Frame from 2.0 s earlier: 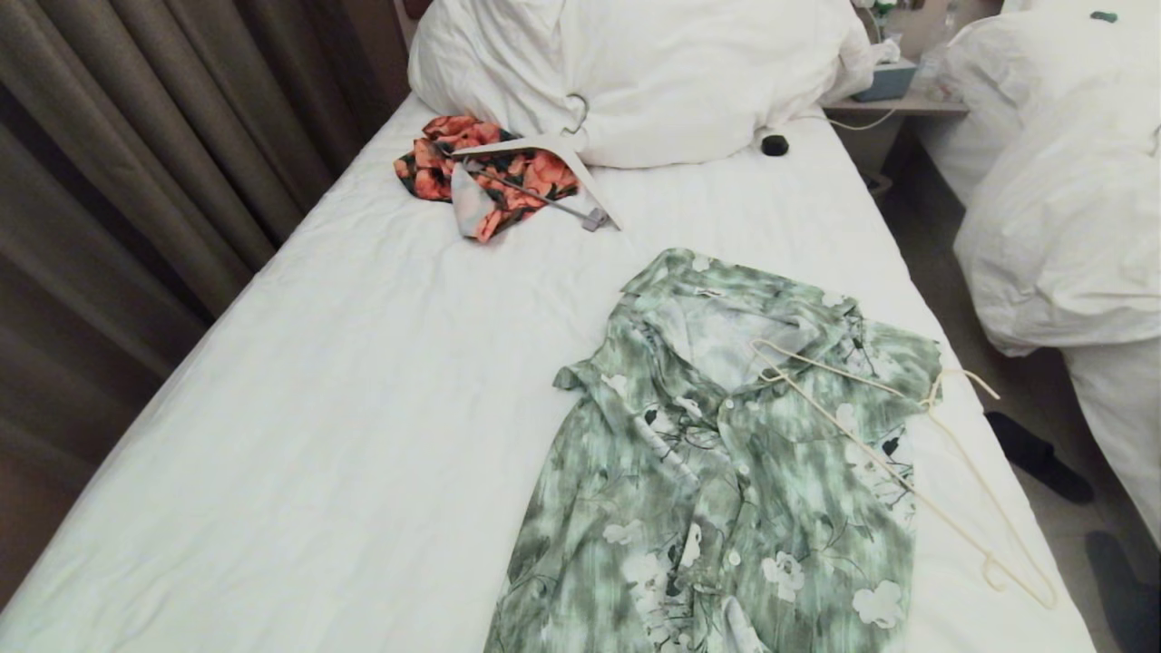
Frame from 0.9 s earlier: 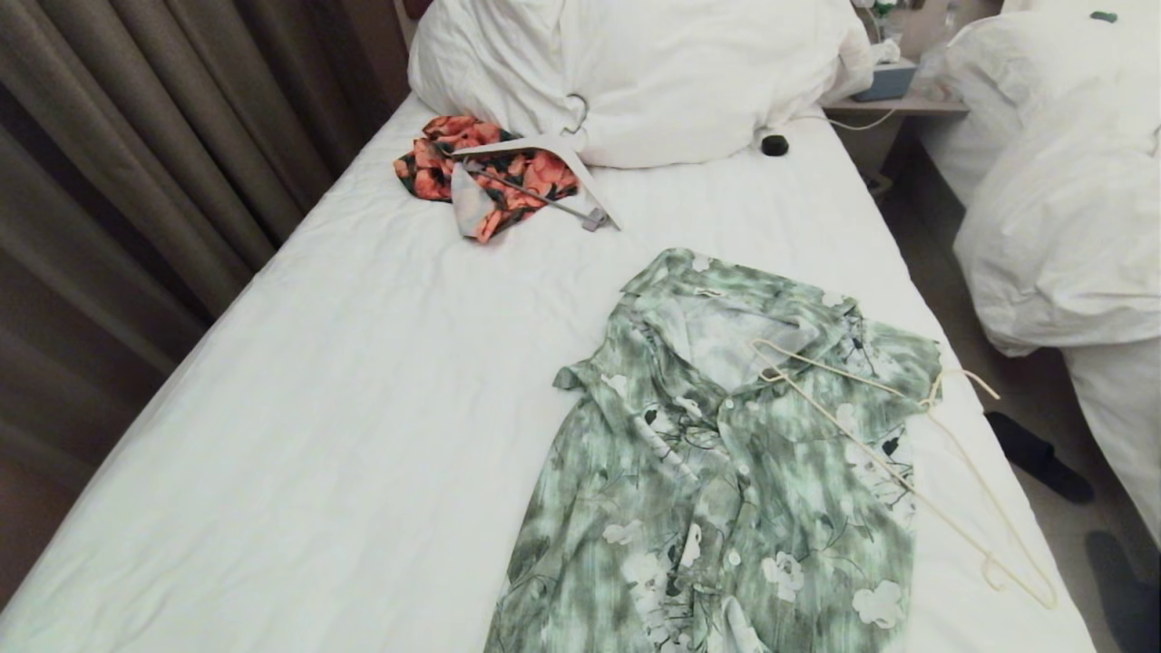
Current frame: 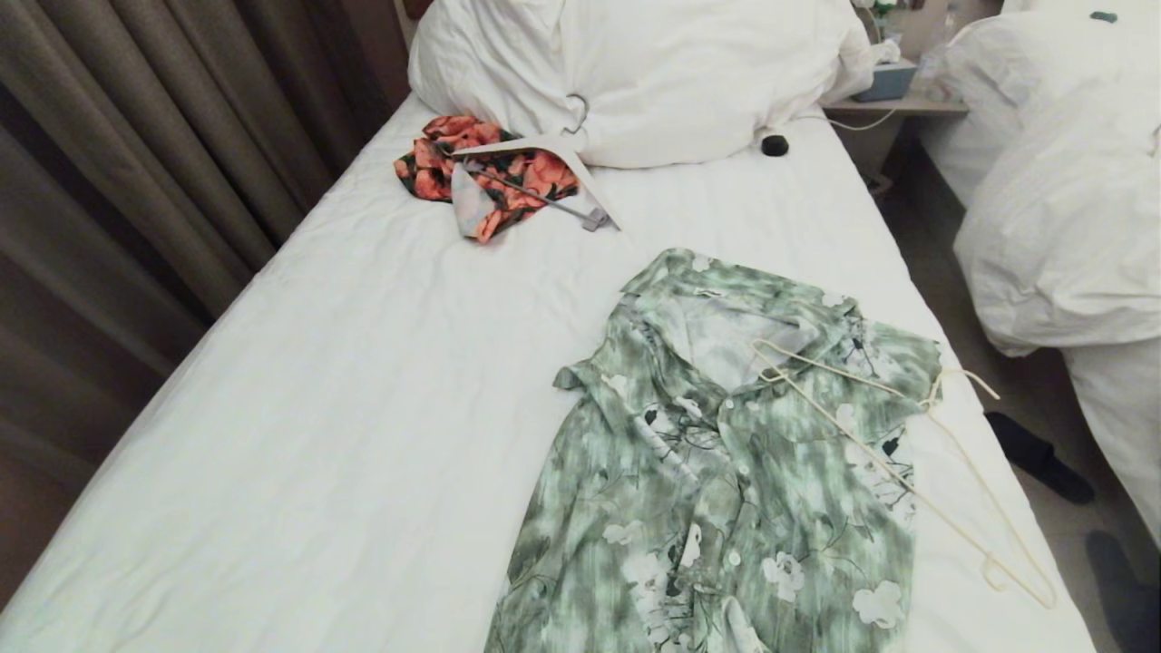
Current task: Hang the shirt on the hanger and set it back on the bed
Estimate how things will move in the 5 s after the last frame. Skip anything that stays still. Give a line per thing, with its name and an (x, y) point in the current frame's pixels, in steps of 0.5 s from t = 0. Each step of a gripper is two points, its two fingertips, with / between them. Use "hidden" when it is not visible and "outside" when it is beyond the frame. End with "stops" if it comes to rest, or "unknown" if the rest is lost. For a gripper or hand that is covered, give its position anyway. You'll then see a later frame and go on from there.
robot's right gripper: outside outside (1097, 590)/(1099, 590) (1008, 529)/(1009, 530) (941, 479)/(942, 479) (935, 445)/(947, 467) (963, 456)/(985, 495) (959, 456)/(979, 496) (944, 438)/(957, 479) (924, 437)/(934, 477) (891, 456)/(903, 480)

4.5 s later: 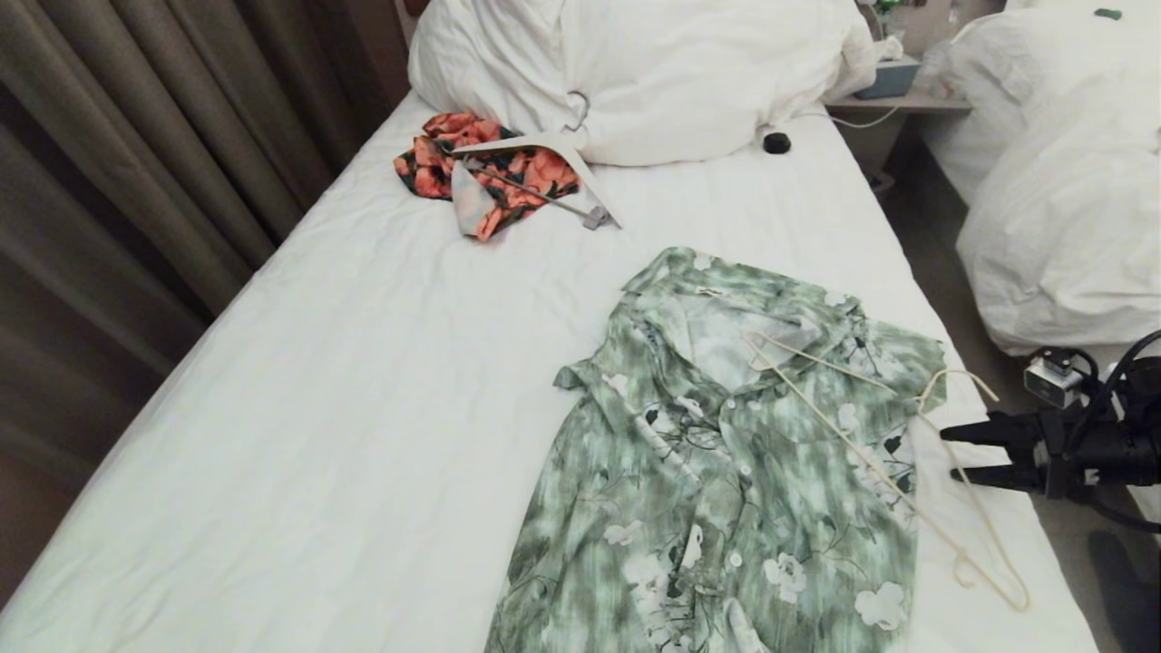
cream wire hanger: (905, 452) (899, 449) (893, 446) (907, 436) (945, 421) (991, 403) (1026, 381) (1039, 376) (1012, 408) (1005, 439) (999, 433)
robot's right gripper: (922, 439)/(932, 478) (890, 456)/(901, 481) (863, 457)/(873, 478) (871, 460)/(874, 465) (943, 446)/(944, 447) (971, 418)/(971, 419) (1030, 399)/(1029, 400) (1084, 419)/(1084, 416) (1047, 456)/(1046, 450) (1068, 487)/(1064, 480) (1051, 492)/(1047, 485)

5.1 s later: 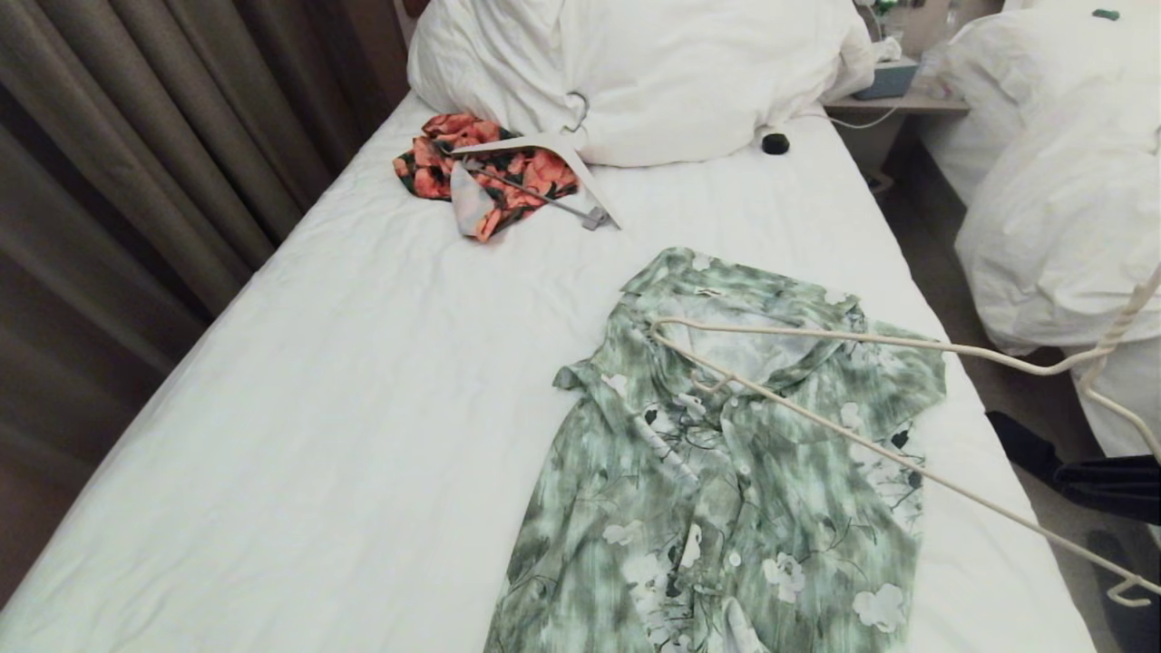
cream wire hanger: (998, 432) (1006, 414) (1023, 388) (1056, 344) (1076, 316) (1088, 303) (1100, 294) stops
robot's left gripper: outside outside outside (261, 570)/(263, 571) (475, 404)/(476, 405) (591, 374)/(592, 374) (628, 349)/(629, 349) (655, 318)/(656, 318) (649, 328)/(691, 329) (651, 332)/(710, 334) (661, 344)/(724, 348)
robot's right gripper: (1049, 487)/(1045, 480) (1057, 461)/(1053, 454) (1066, 453)/(1062, 446) (1086, 391)/(1083, 386) (1099, 358)/(1098, 355) (1113, 337)/(1112, 335) (1123, 329)/(1122, 326) (1121, 330)/(1120, 327) (1121, 330)/(1120, 327) (1121, 332)/(1120, 329) (1132, 334)/(1131, 332)

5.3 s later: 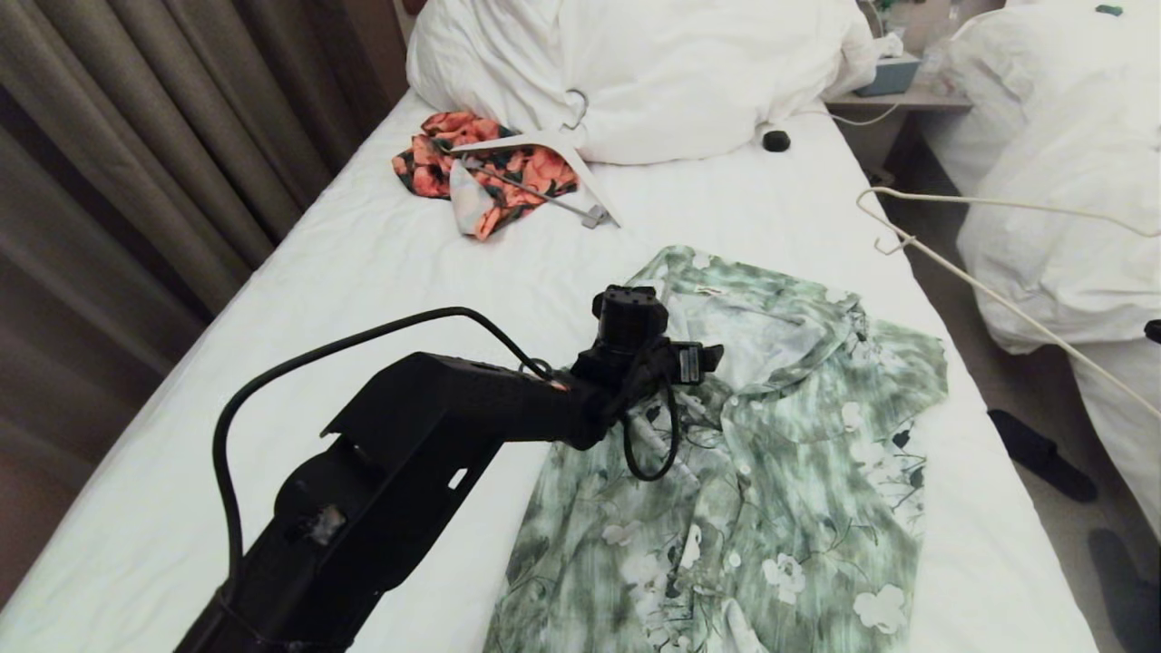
green floral shirt: (726, 481) (726, 481) (726, 480) (727, 479) (728, 480) (729, 491) (731, 505) (734, 520) (737, 535) stops
cream wire hanger: (1110, 299) (1110, 299) (1110, 299) (1110, 298) (1103, 301) (1065, 300) (1048, 303) (1035, 309) (1023, 314) stops
robot's left gripper: (661, 345)/(724, 351) (665, 344)/(718, 351) (664, 343)/(717, 349) (689, 331)/(691, 331) (686, 331)/(688, 331) (695, 350)/(697, 350) (727, 498)/(729, 498) (738, 595)/(740, 596) (698, 559)/(739, 577) (615, 530)/(693, 560) (607, 482)/(697, 500)
robot's right gripper: (1133, 334)/(1132, 332) (1133, 334)/(1132, 332) (1132, 335)/(1131, 332) (1135, 332)/(1134, 330) (1127, 337)/(1126, 335) (1083, 329)/(1082, 327) (1028, 354)/(1027, 352) (1028, 350)/(1026, 348) stops

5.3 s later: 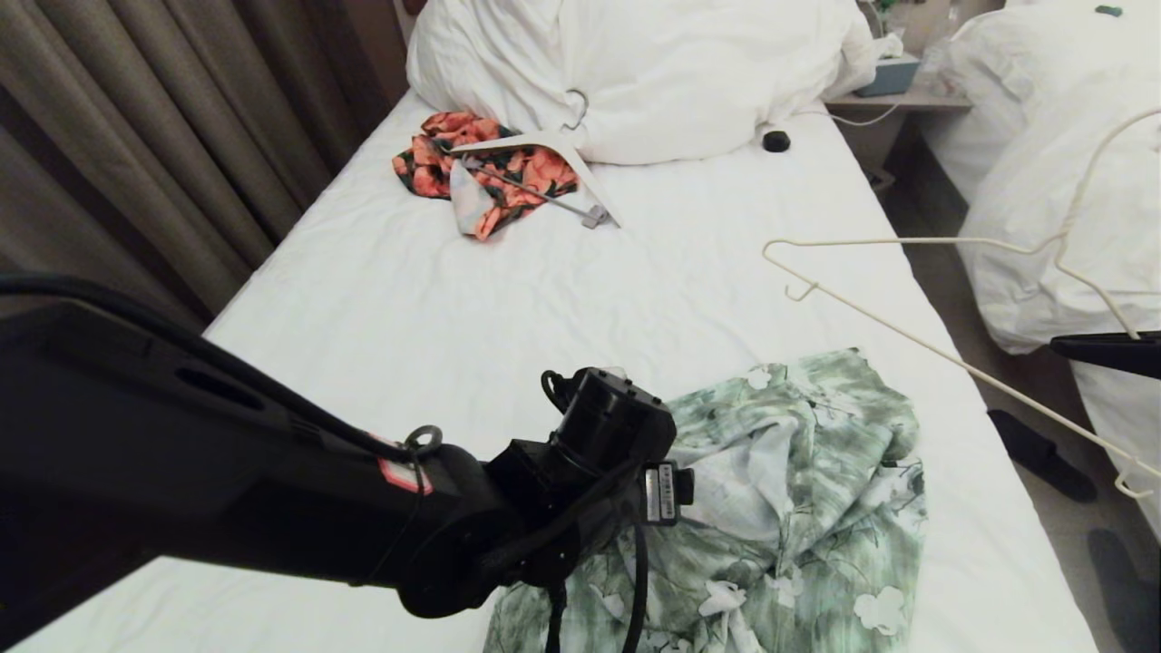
green floral shirt: (731, 530) (726, 526) (724, 526) (724, 526) (724, 526) (724, 526) (722, 520) (722, 513) (719, 509) stops
cream wire hanger: (1023, 314) (1025, 314) (1025, 314) (1025, 312) (1025, 312) (1019, 314) (965, 339) (940, 350) (944, 362) (949, 372) (931, 374)
robot's left gripper: (602, 474)/(691, 479) (579, 459)/(666, 451) (563, 464)/(651, 443) (574, 459)/(661, 436) (599, 455)/(633, 446) (614, 445)/(615, 444) (663, 390)/(665, 390) (746, 333)/(749, 332) (695, 333)/(697, 332) (632, 306)/(634, 305) (658, 281)/(660, 280)
robot's right gripper: (1034, 350)/(1032, 348) (1035, 350)/(1034, 348) (1037, 351)/(1036, 349) (1039, 350)/(1038, 348) (1039, 349)/(1038, 347) (1036, 350)/(1035, 348) (984, 374)/(982, 372) (954, 391)/(952, 388) (979, 410)/(975, 407) (986, 419)/(983, 416) (963, 419)/(960, 415)

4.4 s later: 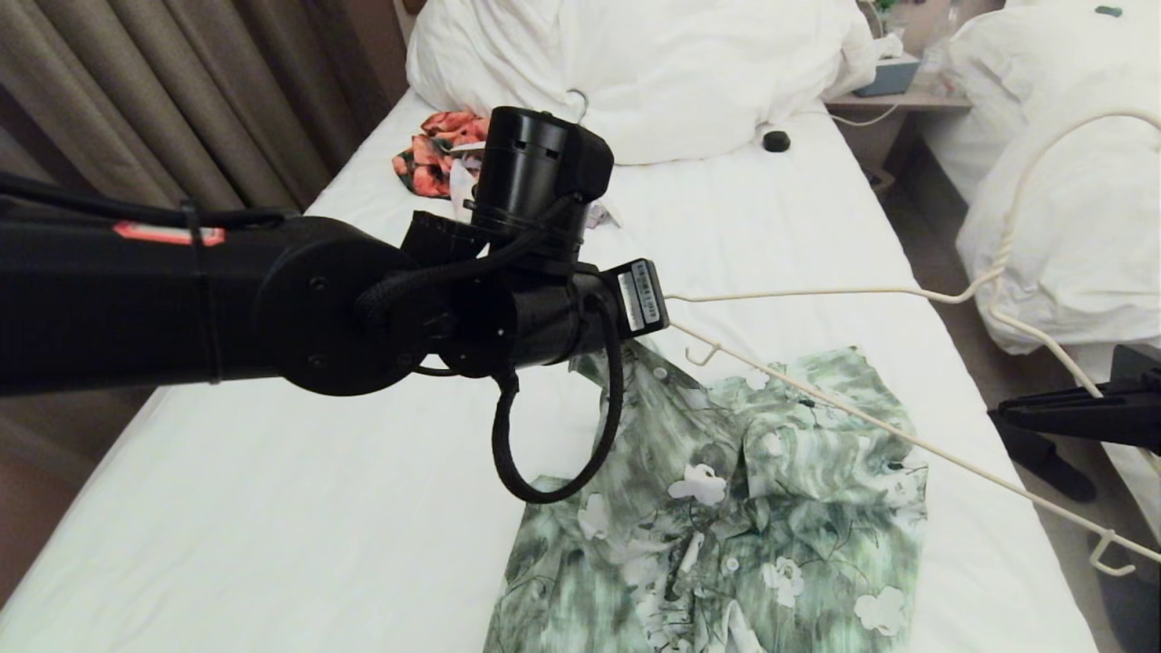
cream wire hanger: (952, 372) (934, 374) (916, 375) (932, 345) (944, 341) (945, 350) hidden hidden hidden hidden hidden
robot's left gripper: (637, 312)/(639, 312) (650, 282)/(652, 282) (698, 269)/(700, 268) (825, 306)/(829, 306) (961, 290)/(966, 290) (1021, 302)/(1027, 302) (1116, 292)/(1124, 293) outside outside outside outside
robot's right gripper: (987, 417)/(983, 414) (969, 423)/(966, 419) (939, 425)/(936, 421) (959, 385)/(956, 381) (964, 391)/(960, 387) (967, 411)/(962, 406) (965, 423)/(959, 418) (965, 424)/(960, 419) (964, 422)/(959, 416) (965, 416)/(960, 411) (970, 411)/(965, 406)

